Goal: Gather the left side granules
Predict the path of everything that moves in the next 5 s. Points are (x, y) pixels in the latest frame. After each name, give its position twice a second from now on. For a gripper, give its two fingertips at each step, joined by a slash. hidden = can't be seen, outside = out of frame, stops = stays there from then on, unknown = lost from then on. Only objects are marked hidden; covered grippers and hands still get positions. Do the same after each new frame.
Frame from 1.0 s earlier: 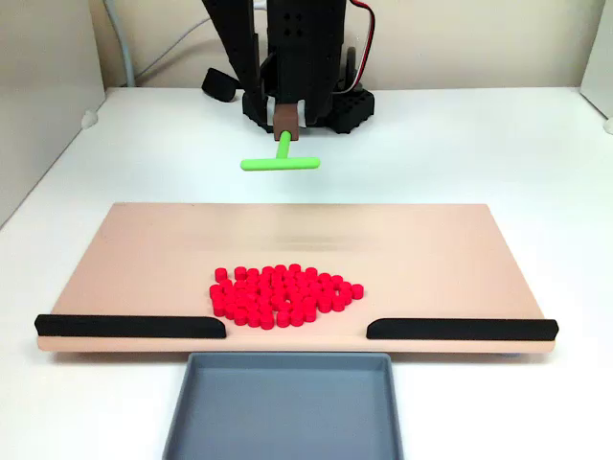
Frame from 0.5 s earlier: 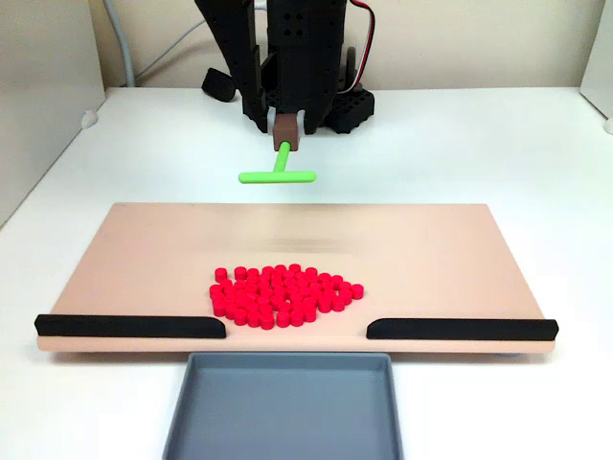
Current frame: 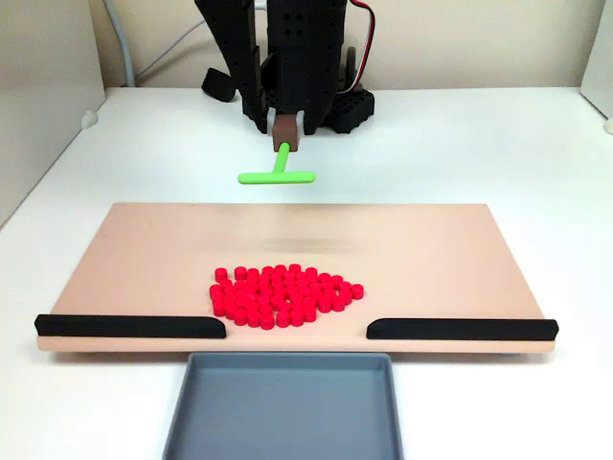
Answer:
green T-shaped pusher with brown handle: (282, 154) (282, 154) (281, 154) (289, 154) (318, 148) (359, 160) (388, 182) (427, 219) (439, 255) (431, 276) (418, 282)
gripper: (271, 131)/(288, 132) (271, 131)/(289, 132) (271, 131)/(287, 132) (275, 131)/(294, 132) (330, 120)/(346, 124) (379, 136)/(391, 143) (418, 157)/(427, 165) (467, 199)/(475, 209) (475, 236)/(482, 247) (466, 258)/(472, 269) (447, 267)/(453, 280)

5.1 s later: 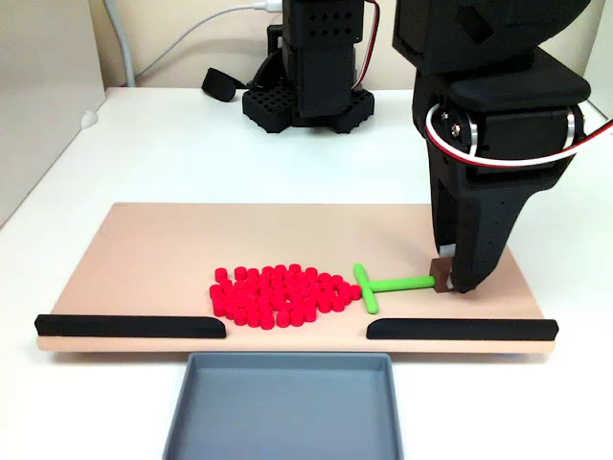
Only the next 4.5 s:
green T-shaped pusher with brown handle: (415, 283) (397, 286) (382, 288) (369, 290) (364, 276) (353, 207) (342, 138) (312, 123) (286, 133) (287, 132)
pile of red granules: (280, 295) (277, 296) (270, 297) (265, 298) stops
single red granule: (267, 322) (267, 323) (270, 329) (274, 350) (280, 416) stops
gripper: (444, 267)/(450, 281) (429, 270)/(434, 284) (412, 272)/(417, 284) (399, 274)/(403, 287) (415, 269)/(420, 282) (492, 188)/(504, 197) (397, 100)/(414, 103) (280, 91)/(300, 91) (265, 111)/(283, 111) (271, 110)/(289, 110)

